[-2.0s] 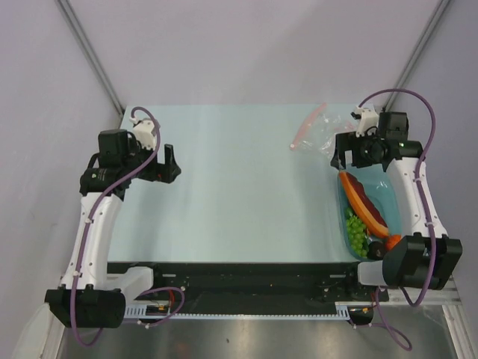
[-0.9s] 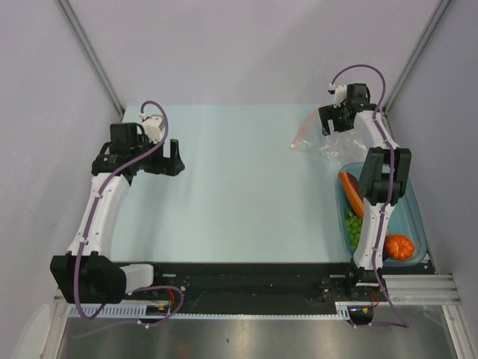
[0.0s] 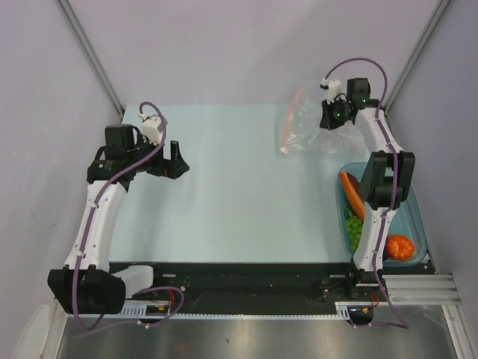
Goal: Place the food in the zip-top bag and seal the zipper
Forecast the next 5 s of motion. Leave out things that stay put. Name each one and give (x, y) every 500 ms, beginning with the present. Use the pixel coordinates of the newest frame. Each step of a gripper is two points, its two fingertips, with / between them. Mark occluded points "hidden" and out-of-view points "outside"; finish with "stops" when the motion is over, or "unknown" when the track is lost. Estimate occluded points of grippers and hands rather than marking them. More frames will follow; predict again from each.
clear zip-top bag with pink zipper: (322, 128) (277, 124) (256, 150) (254, 152) (252, 158) (255, 158) (253, 158) (225, 163) (177, 185) (193, 198) (198, 189)
robot's left gripper: (166, 161)/(188, 167) (177, 138)/(193, 146) (196, 150)/(208, 155) (201, 160)/(212, 164) (204, 156)/(213, 159) (208, 164)/(215, 166) (209, 163)/(214, 164) (209, 175)/(209, 175) (197, 176)/(197, 176) (224, 190)/(224, 190) (228, 180)/(228, 180)
robot's right gripper: (320, 126)/(320, 126) (279, 121)/(279, 121) (257, 146)/(257, 146) (256, 146)/(256, 146) (255, 152)/(255, 152) (258, 152)/(258, 152) (257, 155)/(257, 155) (226, 158)/(227, 157) (202, 193)/(205, 187) (243, 189)/(251, 185) (236, 181)/(243, 180)

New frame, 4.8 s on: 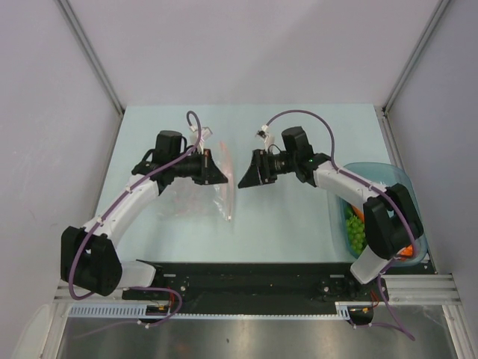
clear zip-top bag with pink zipper: (197, 188) (199, 190) (202, 191) (202, 191) (202, 191) (202, 191) (202, 191) (202, 191) (201, 188) (200, 181) (208, 174)
orange and dark red toy food slice: (363, 204) (363, 204) (363, 204) (363, 204) (363, 204) (363, 204) (363, 205) (366, 204) (350, 174) (312, 126) (262, 126)
robot's left gripper: (228, 180)/(228, 180) (230, 181)/(230, 181) (204, 175)/(204, 175) (213, 182)/(213, 182) (221, 181)/(221, 181) (221, 181)/(221, 181) (221, 181)/(221, 181) (221, 181)/(221, 181) (221, 179)/(221, 179) (218, 169)/(218, 169) (220, 166)/(220, 166)
robot's right gripper: (239, 186)/(246, 185) (233, 181)/(234, 181) (254, 190)/(254, 190) (268, 192)/(283, 182) (334, 188)/(356, 181) (339, 180)/(360, 177) (338, 179)/(358, 176) (348, 181)/(349, 181) (362, 152)/(362, 152) (332, 104)/(332, 104) (287, 100)/(287, 100)

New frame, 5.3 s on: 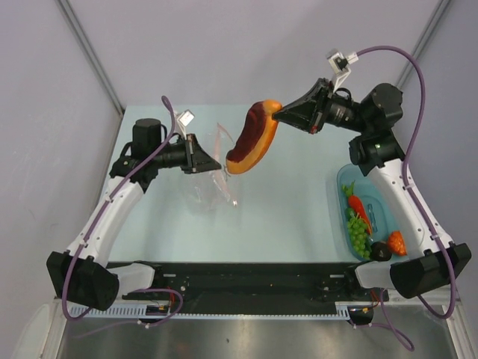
clear zip-top bag with pink zipper: (211, 174) (215, 176) (218, 180) (218, 185) (218, 188) (220, 189) stops
orange and dark red toy food slice: (254, 138) (237, 156) (229, 176) (223, 194) (220, 206) (222, 206) (224, 208) (224, 208) stops
robot's left gripper: (220, 166)/(220, 166) (223, 166)/(223, 166) (223, 165)/(223, 165) (221, 167)/(221, 167) (220, 169)/(220, 169) (221, 172)/(221, 172) stops
robot's right gripper: (273, 114)/(273, 114) (245, 136)/(245, 136) (230, 155)/(230, 155) (221, 173)/(229, 171) (237, 159)/(249, 152) (281, 161)/(297, 153) (375, 198)/(398, 192) (398, 230)/(423, 220) (395, 241)/(415, 229) (393, 248)/(412, 235) (394, 247)/(410, 236)

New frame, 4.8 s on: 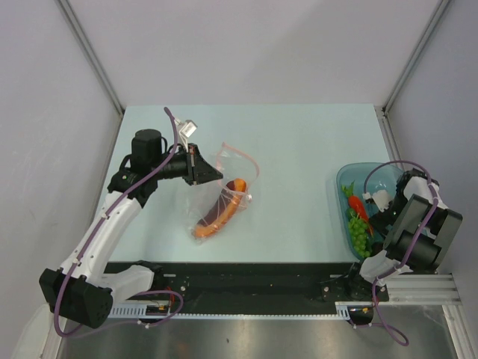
small orange pumpkin: hidden hidden (286, 129) (260, 158) (207, 205) (195, 215) (190, 218) stops
dark round fruit: (381, 251) (382, 251) hidden hidden hidden (381, 251) (381, 251) hidden (380, 214) (316, 134) (261, 166)
robot's right gripper: (392, 249)/(411, 235) (384, 235)/(397, 222) (322, 151)/(335, 134) (243, 162)/(251, 150) (259, 156)/(271, 143) (356, 200)/(376, 189) (381, 248)/(402, 238) (377, 255)/(395, 246) (372, 224)/(385, 215) (310, 137)/(322, 127) (246, 168)/(251, 158)

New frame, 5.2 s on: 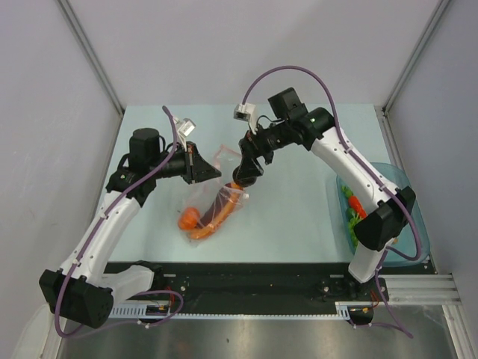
dark round fruit: (244, 176) (214, 199) (203, 217) (202, 217) (202, 217) stops
green grape bunch: (359, 235) (359, 235) (359, 235) (359, 235) (362, 233) (374, 212) (347, 156) (259, 147) (227, 172) (221, 198) (216, 201)
red-orange carrot with green leaves: (358, 207) (358, 207) (358, 207) (358, 207) (361, 205) (366, 195) (367, 190) (367, 190) hidden hidden (367, 190)
long green pepper: (359, 227) (359, 227) (359, 227) (359, 227) (361, 226) (367, 210) (369, 203) (369, 203) (369, 203) hidden (369, 203)
robot's right gripper: (238, 176)/(244, 161) (273, 156)/(285, 143) (360, 188)/(379, 184) (361, 220)/(379, 220) (357, 227)/(369, 227) (378, 206)/(378, 206) (349, 151)/(349, 151) (260, 147)/(260, 147) (225, 174)/(225, 174) (240, 170)/(251, 164) (318, 157)/(334, 153)

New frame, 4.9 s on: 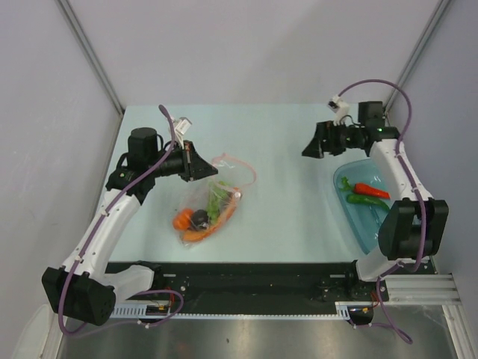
clear zip-top bag with pink zipper: (212, 199) (211, 200) (211, 200) (211, 200) (211, 200) (211, 200) (210, 200) (206, 201) (210, 203) (225, 196) (214, 195)
orange and dark red toy food slice: (213, 215) (212, 215) (212, 215) (212, 215) (212, 215) (212, 215) (210, 217) (208, 219) (211, 223) (232, 213) (221, 212)
small orange pumpkin: (184, 219) (182, 220) (182, 220) (182, 220) (182, 220) (182, 220) (181, 221) (180, 221) (183, 221) (204, 214) (195, 218)
dark round fruit: (199, 219) (199, 220) (199, 220) (199, 220) (199, 220) (199, 221) (198, 221) (197, 221) (197, 224) (217, 216) (210, 217)
green grape bunch: (217, 201) (216, 201) (216, 201) (216, 201) (216, 201) (216, 203) (214, 204) (212, 203) (214, 210) (231, 205) (217, 198)
red-orange carrot with green leaves: (367, 190) (367, 190) (367, 191) (369, 190) (363, 178) (310, 133) (247, 132) (224, 166) (225, 191) (232, 185) (224, 178)
robot's right gripper: (302, 154)/(317, 149) (352, 181)/(368, 175) (356, 188)/(367, 180) (355, 195)/(362, 187) (359, 178)/(363, 174) (306, 126)/(312, 124) (239, 117)/(243, 119) (219, 163)/(224, 165) (217, 187)/(222, 185) (235, 178)/(246, 169) (318, 162)/(337, 154)

